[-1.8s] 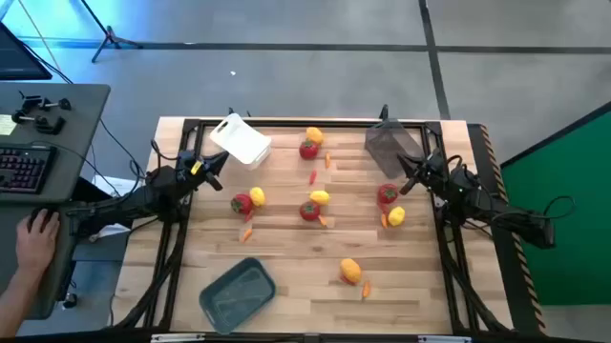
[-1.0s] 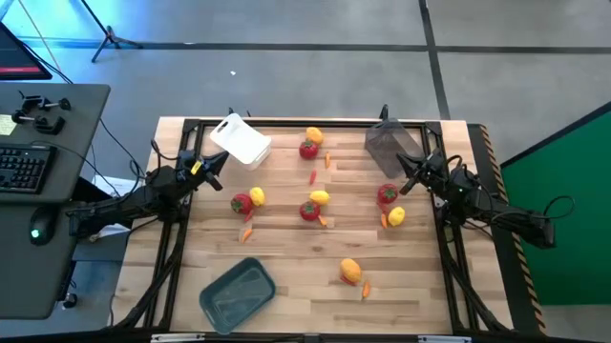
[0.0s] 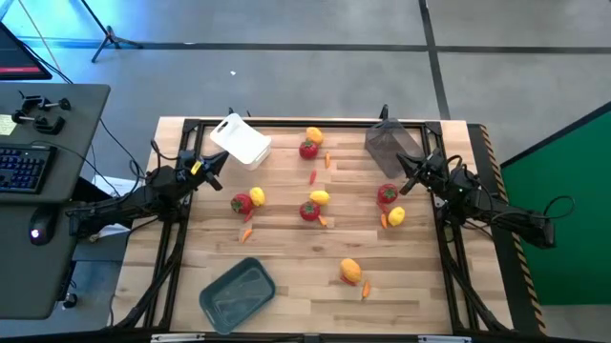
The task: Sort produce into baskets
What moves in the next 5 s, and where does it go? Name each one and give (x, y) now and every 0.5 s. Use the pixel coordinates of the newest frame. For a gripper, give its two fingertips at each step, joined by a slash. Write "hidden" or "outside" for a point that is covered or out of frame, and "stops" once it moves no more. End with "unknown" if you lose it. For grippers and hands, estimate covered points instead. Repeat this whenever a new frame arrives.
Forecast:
robot's left gripper: (228, 153)/(228, 153) (228, 153)/(228, 153) (235, 156)/(235, 156) (269, 177)/(269, 177) (287, 191)/(287, 191) (300, 183)/(302, 185) (308, 176)/(313, 180) (310, 180)/(315, 185) (310, 181)/(313, 183) (319, 175)/(321, 177) (313, 171)/(316, 179)

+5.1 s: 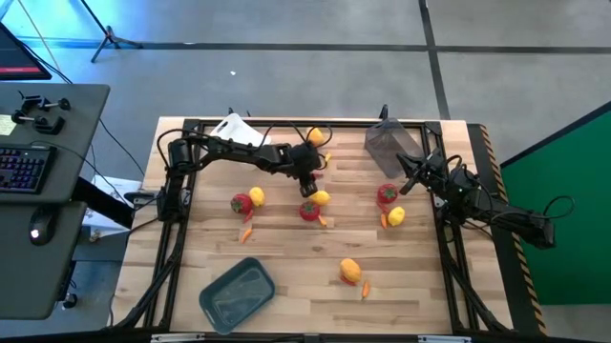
red chili pepper: (316, 177) (316, 175) (349, 163) (379, 152) (385, 145) (388, 152) (392, 156) stops
robot's left gripper: (312, 172)/(315, 179) (313, 178)/(313, 178) (345, 166)/(345, 166) (379, 155)/(379, 155) (384, 149)/(384, 149) (380, 146)/(385, 148) (389, 152)/(389, 153) (396, 169)/(396, 169) (385, 172)/(385, 172) (351, 170)/(351, 170) (305, 181)/(305, 181)
robot's right gripper: (397, 154)/(397, 154) (397, 154)/(397, 154) (397, 154)/(397, 154) (397, 154)/(397, 154) (397, 154)/(397, 154) (397, 154)/(397, 154) (397, 154)/(397, 154) (397, 154)/(397, 154) (397, 154)/(397, 154) (400, 150)/(400, 150) (389, 169)/(389, 169)

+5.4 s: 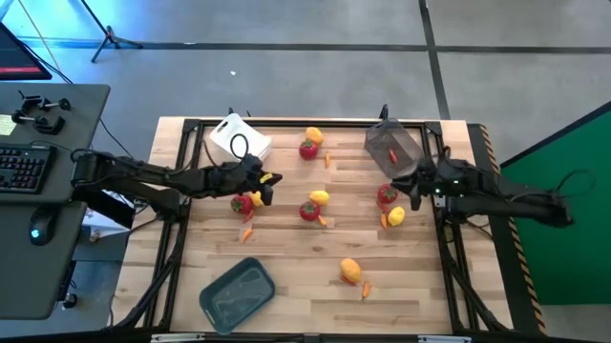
robot's left gripper: (282, 177)/(282, 177) (279, 174)/(279, 174) (281, 174)/(281, 174) (281, 174)/(281, 174) (281, 176)/(281, 176) (281, 177)/(281, 177) (280, 174)/(280, 174) (279, 170)/(279, 170) (278, 179)/(278, 179) (274, 191)/(274, 191) (263, 207)/(263, 207)
robot's right gripper: (390, 185)/(392, 182) (381, 211)/(388, 205) (378, 223)/(388, 218) (379, 224)/(389, 219) (377, 225)/(385, 220) (366, 221)/(368, 220) (353, 170)/(355, 169) (382, 148)/(383, 148) (384, 155)/(393, 152) (348, 163)/(349, 162) (326, 180)/(327, 179)

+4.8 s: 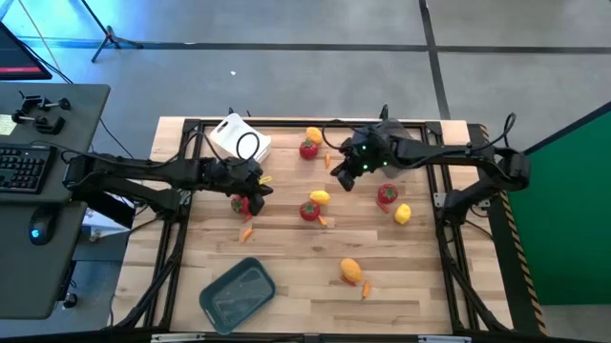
small orange carrot: (246, 234) hidden (246, 234) (246, 234) (247, 237) (256, 227) (277, 195) (295, 170) (301, 171) (304, 172) (304, 166)
robot's left gripper: (272, 192)/(272, 192) (248, 233)/(248, 233) (233, 238)/(237, 240) (239, 240)/(245, 244) (243, 242)/(243, 242) (249, 238)/(249, 239) (280, 188)/(280, 188) (297, 180)/(297, 180) (307, 182)/(307, 182) (307, 183)/(307, 183) (306, 175)/(306, 175)
robot's right gripper: (331, 174)/(331, 173) (326, 183)/(327, 182) (326, 183)/(327, 182) (326, 182)/(327, 180) (325, 181)/(326, 180) (320, 180)/(321, 179) (305, 182)/(303, 175) (304, 179)/(303, 170) (303, 173)/(304, 165) (304, 170)/(306, 164) (315, 167)/(319, 159)

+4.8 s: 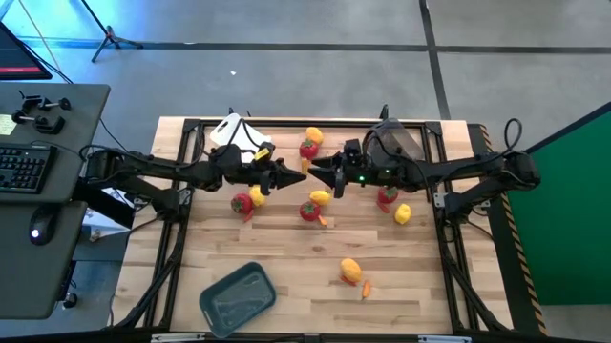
small orange carrot: (305, 167) (304, 164) (307, 174) (313, 173) (317, 169) (349, 154) hidden hidden hidden hidden hidden
robot's left gripper: (306, 177)/(306, 177) (306, 174)/(306, 174) (308, 185)/(308, 185) (317, 183)/(317, 183) (317, 177)/(317, 177) (308, 184)/(308, 187) (277, 214)/(276, 215) (258, 252)/(258, 252) (251, 287)/(251, 287) (258, 289)/(258, 289) (253, 276)/(253, 276)
robot's right gripper: (309, 170)/(312, 162) (314, 168)/(319, 159) (311, 165)/(314, 156) (311, 166)/(313, 159) (311, 166)/(311, 165) (345, 139)/(345, 139) (381, 141)/(381, 141) stops

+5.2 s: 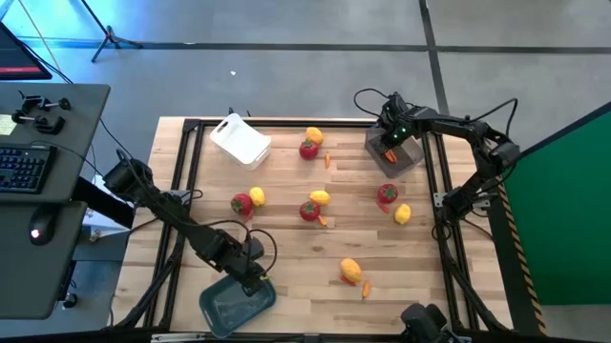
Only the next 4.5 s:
robot's left gripper: (251, 273)/(251, 273) (252, 268)/(252, 268) (253, 271)/(253, 271) (254, 274)/(254, 274) (248, 258)/(248, 258) (259, 239)/(259, 239) (286, 205)/(286, 205) (287, 199)/(287, 199) (298, 198)/(298, 198) (302, 189)/(302, 189)
robot's right gripper: (384, 144)/(384, 144) (381, 139)/(381, 139) (379, 142)/(382, 141) (380, 139)/(387, 135) (374, 137)/(374, 137) (351, 151)/(351, 151) (340, 163)/(340, 163) (336, 182)/(336, 182) (340, 204)/(345, 199) (339, 204)/(347, 195)

